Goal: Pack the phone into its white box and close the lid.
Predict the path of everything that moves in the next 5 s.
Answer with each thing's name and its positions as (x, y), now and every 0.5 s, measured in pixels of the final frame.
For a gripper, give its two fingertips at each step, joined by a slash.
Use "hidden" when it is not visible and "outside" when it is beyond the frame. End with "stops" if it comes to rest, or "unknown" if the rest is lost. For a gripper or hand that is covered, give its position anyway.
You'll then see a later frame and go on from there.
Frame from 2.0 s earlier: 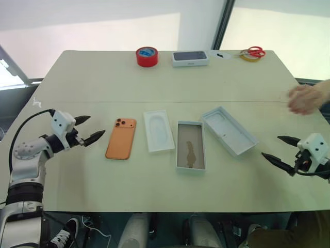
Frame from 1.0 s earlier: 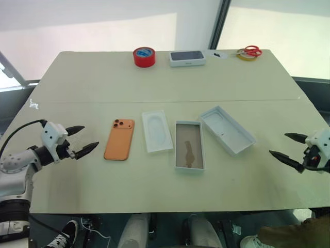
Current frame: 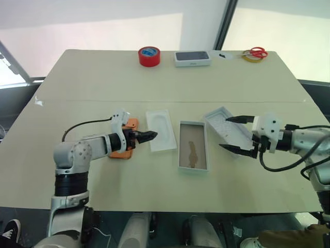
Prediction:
white insert tray: (161, 131) (161, 131) (165, 129) (157, 119) (159, 100) (165, 111) (170, 122) (173, 129) (172, 129) stops
white box base: (194, 147) (194, 147) (196, 148) (198, 147) (177, 128) (176, 129) (174, 130) (173, 131) (172, 132) stops
left gripper: (156, 133)/(158, 134) (158, 132)/(162, 129) (155, 134)/(157, 133) (147, 126)/(149, 125) (149, 109)/(151, 107) (155, 117)/(157, 115) (161, 125)/(163, 123) (156, 127)/(161, 127) (133, 122)/(142, 129) (118, 122)/(128, 130) (112, 130)/(118, 132)
right gripper: (225, 119)/(219, 145) (224, 120)/(218, 145) (212, 145)/(211, 172) (193, 166)/(194, 177) (174, 148)/(173, 151) (189, 135)/(186, 145) (204, 122)/(199, 138) (198, 120)/(193, 135) (177, 135)/(175, 141) (162, 140)/(162, 142) (145, 135)/(145, 136)

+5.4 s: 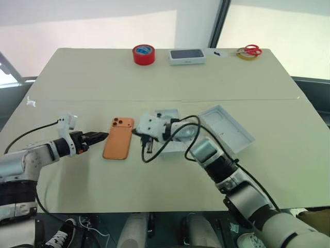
orange phone: (121, 139) (121, 139) (124, 139) (126, 138) (126, 137) (123, 137) (124, 136) (123, 134) (128, 126) (128, 122) (139, 112)
white insert tray: (169, 130) (169, 130) (171, 130) (172, 130) (172, 130) (172, 130) (172, 130) (172, 130) (173, 130) (171, 129) (167, 123)
white box base: (169, 132) (169, 132) (171, 131) (172, 131) (172, 131) (172, 131) (172, 131) (172, 131) (173, 132) (171, 131) (167, 125)
left gripper: (106, 136)/(109, 134) (112, 140)/(116, 138) (117, 139)/(121, 137) (120, 138)/(124, 137) (122, 137)/(126, 135) (127, 138)/(132, 136) (126, 139)/(129, 138) (125, 137)/(127, 136) (129, 129)/(131, 128) (130, 125)/(132, 124) (141, 115)/(143, 113)
right gripper: (132, 130)/(132, 132) (132, 136)/(132, 137) (135, 135)/(135, 136) (137, 135)/(137, 136) (138, 135)/(138, 136) (136, 136)/(136, 137) (136, 135)/(136, 137) (141, 123)/(139, 137) (168, 142)/(170, 157) (172, 148)/(172, 153) (164, 140)/(163, 145)

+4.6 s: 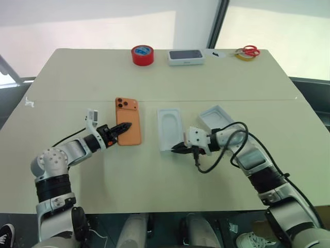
orange phone: (128, 121) (141, 110) (154, 115) (165, 119) (170, 122) (171, 123) (178, 127) (195, 138) stops
white insert tray: (171, 129) (166, 121) (169, 122) (169, 122) (169, 122) (170, 123) (179, 127) (195, 139) stops
white box base: (171, 131) (166, 123) (169, 125) (169, 125) (169, 125) (170, 125) (179, 129) (195, 140) stops
left gripper: (130, 125)/(132, 123) (143, 112)/(145, 111) (156, 117)/(158, 115) (164, 122)/(167, 120) (162, 121)/(166, 119) (159, 124)/(161, 123) (163, 131)/(165, 131) (179, 142)/(181, 143) (177, 140)/(179, 141) (157, 119)/(169, 134) (153, 120)/(160, 138)
right gripper: (171, 148)/(171, 151) (162, 137)/(161, 144) (188, 120)/(183, 140) (197, 119)/(190, 137) (194, 119)/(188, 137) (188, 123)/(186, 131) (192, 130)/(192, 131) (210, 143)/(210, 144) (208, 145)/(208, 147) (225, 121)/(215, 142) (223, 135)/(213, 145)

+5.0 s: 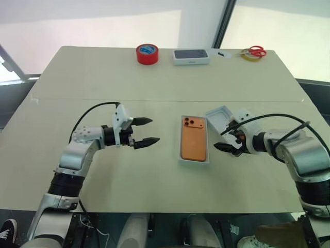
white box base: (193, 141) (193, 141) (193, 141) (193, 141) (193, 141) (193, 141) (193, 141) (198, 141) (198, 141) (199, 141) (203, 139)
white box lid with phone picture: (230, 130) (229, 129) (228, 117) (198, 92) (168, 110) (163, 127) (169, 130) (191, 131) (194, 137) (199, 137) (205, 134)
left gripper: (153, 120)/(160, 138) (153, 126)/(159, 148) (151, 124)/(157, 145) (151, 122)/(157, 134) (153, 128)/(154, 129) (156, 134)/(158, 135) (163, 141)/(165, 142) (186, 133)/(188, 134) (180, 136)/(182, 137) (180, 136)/(182, 137) (187, 130)/(188, 131)
right gripper: (223, 135)/(213, 145) (221, 142)/(215, 147) (222, 130)/(219, 133) (193, 107)/(191, 107) (166, 124)/(165, 124) (162, 136)/(160, 136) (166, 135)/(164, 135) (189, 122)/(186, 121) (211, 121)/(210, 122) (213, 128)/(212, 129) (218, 127)/(217, 128)

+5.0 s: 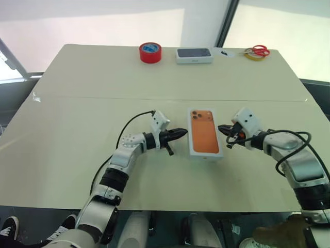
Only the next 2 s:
left gripper: (187, 130)/(188, 131) (185, 133)/(186, 134) (187, 125)/(190, 127) (168, 125)/(174, 134) (137, 117)/(149, 130)
right gripper: (218, 127)/(217, 128) (217, 130)/(216, 131) (215, 129)/(214, 130) (219, 133)/(215, 141) (232, 128)/(223, 145)

